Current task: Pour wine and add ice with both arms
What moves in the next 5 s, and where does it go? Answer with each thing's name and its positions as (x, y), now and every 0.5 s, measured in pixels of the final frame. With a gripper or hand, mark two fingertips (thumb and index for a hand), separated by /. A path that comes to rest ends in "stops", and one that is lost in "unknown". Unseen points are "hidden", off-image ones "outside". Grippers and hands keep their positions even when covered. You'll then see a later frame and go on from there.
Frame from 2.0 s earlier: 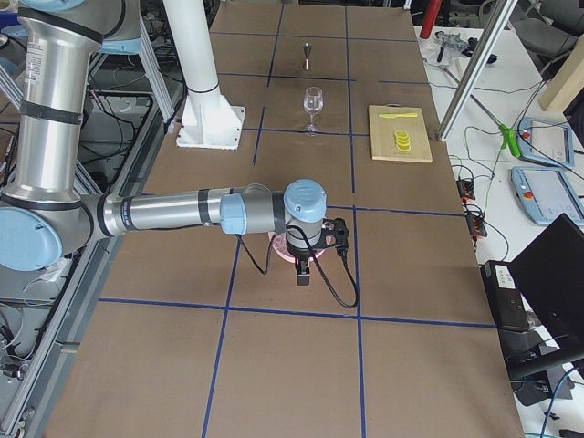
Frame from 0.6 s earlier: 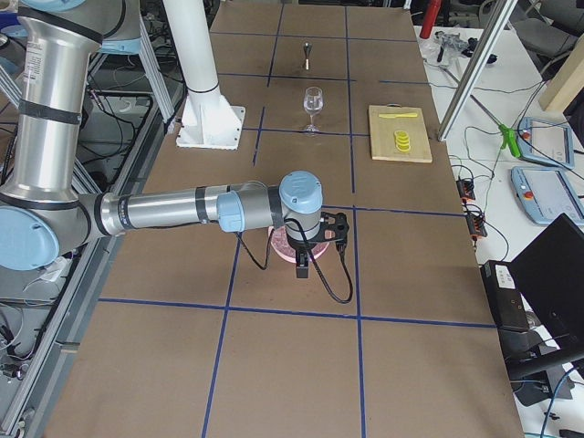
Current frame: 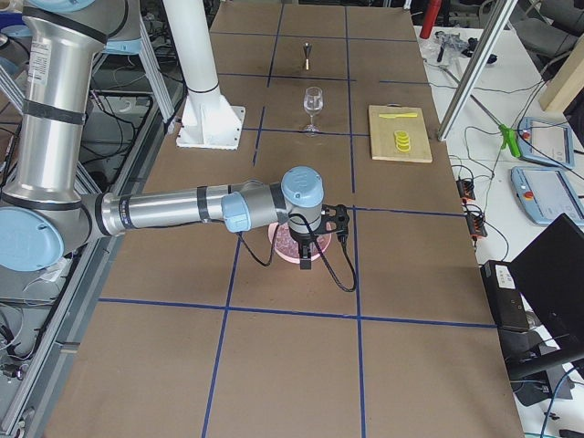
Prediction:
robot's left gripper: outside (321, 13)/(311, 14) (313, 24)/(302, 27) (305, 35)/(296, 38) (301, 40)/(291, 44) (300, 48)/(292, 52) (300, 46)/(295, 51) (300, 51)/(295, 56) (303, 53)/(299, 60) (306, 54)/(302, 62) (309, 53)/(306, 62)

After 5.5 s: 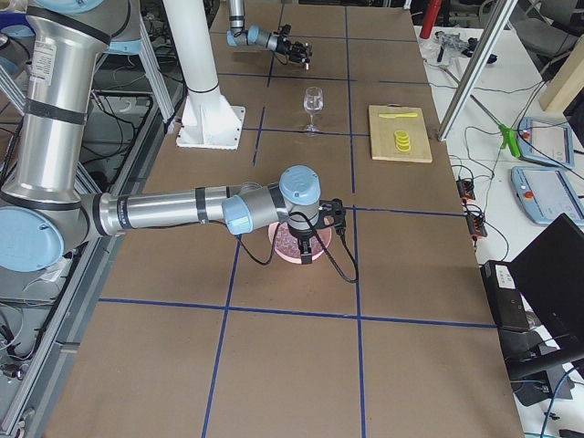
steel jigger: (308, 56) (307, 55) (306, 54) (305, 55) (306, 53) (309, 52) (309, 58) (311, 64) (313, 70) (315, 72) (317, 75)
robot's left gripper: (309, 58)/(306, 65) (309, 62)/(308, 65) (309, 59)/(308, 61) (308, 59)/(307, 61) (310, 61)/(308, 63) (312, 58)/(309, 61) (312, 65)/(309, 68) (313, 72)/(311, 75) (316, 80)/(313, 84) (320, 81)/(316, 85) (323, 81)/(320, 85)

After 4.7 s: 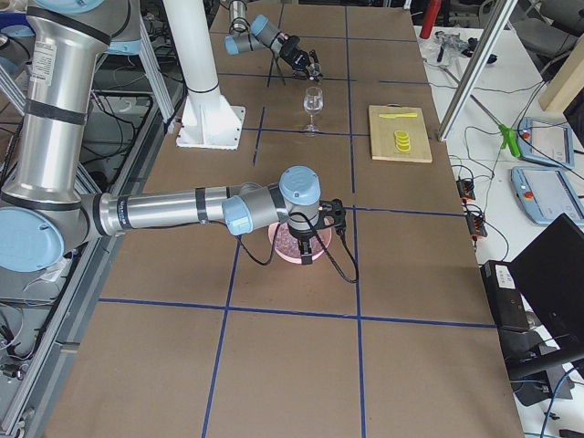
steel jigger: (316, 73) (317, 75) (318, 78) (320, 78) (321, 77) (322, 76) (321, 76) (324, 70) (325, 60) (323, 53) (320, 46)
robot's left gripper: (321, 81)/(318, 85) (323, 82)/(320, 86) (324, 84)/(321, 88) (325, 85)/(322, 88) (326, 82)/(323, 85) (328, 80)/(325, 83) (327, 80)/(324, 82) (327, 79)/(324, 81) (333, 68)/(330, 71) (329, 63)/(326, 66) (323, 53)/(320, 57)

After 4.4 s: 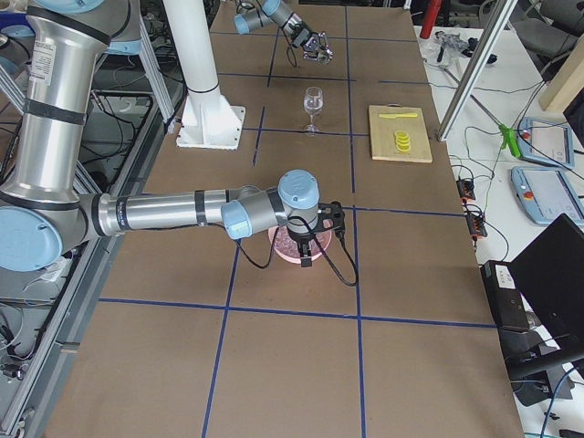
steel jigger: (323, 55) (321, 48) (318, 41) (317, 42) (313, 47) (310, 50) (309, 50) (308, 51) (306, 54) stops
robot's left gripper: (331, 64)/(328, 68) (324, 56)/(321, 59) (321, 50)/(319, 53) (321, 47)/(320, 50) (315, 54)/(314, 57) (312, 58)/(311, 60) (312, 55)/(311, 58) (309, 58)/(308, 61) (308, 60)/(307, 62) stops

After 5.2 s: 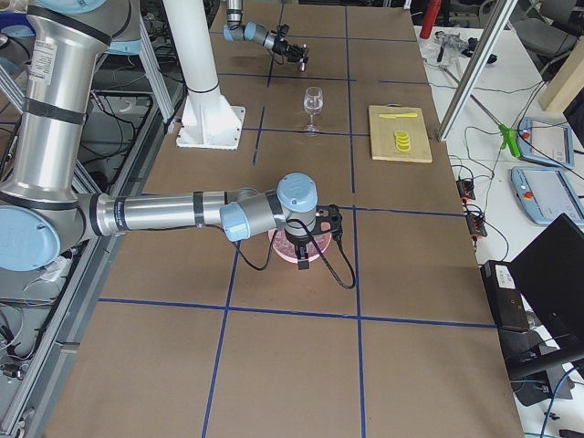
clear ice cube: hidden hidden hidden hidden hidden hidden hidden hidden hidden (295, 239) (302, 218)
robot's left gripper: (306, 64)/(305, 66) (305, 63)/(304, 67) (304, 61)/(300, 69) (301, 59)/(296, 68) (297, 60)/(291, 69) (293, 54)/(285, 62) (302, 39)/(293, 48) (308, 27)/(297, 37) (311, 22)/(300, 33) stops
robot's right gripper: (298, 235)/(302, 263) (298, 235)/(302, 263) (298, 235)/(302, 263) (298, 235)/(302, 263) (298, 235)/(302, 263) (298, 234)/(301, 263) (295, 230)/(299, 257) (295, 219)/(296, 244) (296, 222)/(295, 244) (297, 231)/(296, 240) (299, 225)/(298, 231)

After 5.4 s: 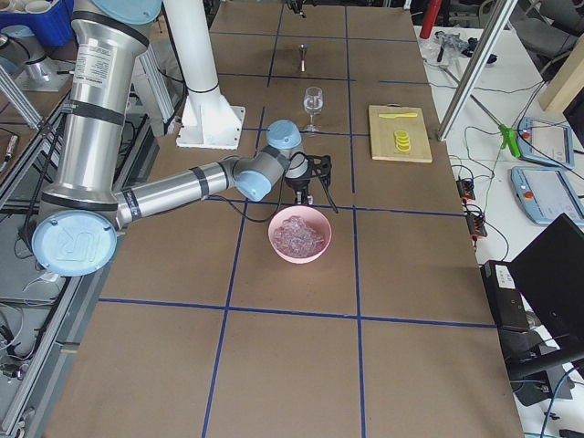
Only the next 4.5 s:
clear ice cube: (308, 200) (310, 156) (312, 111) (312, 102) (313, 104) (313, 106) hidden hidden hidden (313, 106)
hand on the left: outside outside (74, 66)/(70, 71) (65, 93)/(60, 99) (52, 129)/(47, 137) (45, 149)/(39, 157) outside outside outside outside
hand on the right: outside outside (75, 68)/(74, 77) (65, 95)/(63, 104) (51, 132)/(48, 141) (44, 151)/(40, 161) outside outside outside outside
robot's left gripper: (313, 12)/(303, 23) (314, 8)/(305, 18) (317, 9)/(307, 20) (317, 10)/(308, 20) (317, 10)/(308, 20) (317, 9)/(307, 19) (317, 10)/(307, 20) (324, 14)/(316, 23) (339, 5)/(332, 14) outside
robot's right gripper: (305, 198)/(305, 204) (313, 143)/(312, 149) (306, 93)/(304, 98) (307, 78)/(305, 83) (312, 80)/(309, 85) (315, 77)/(307, 92) (318, 107)/(310, 126) (329, 157)/(326, 180) (343, 209)/(347, 237) (332, 242)/(340, 271)

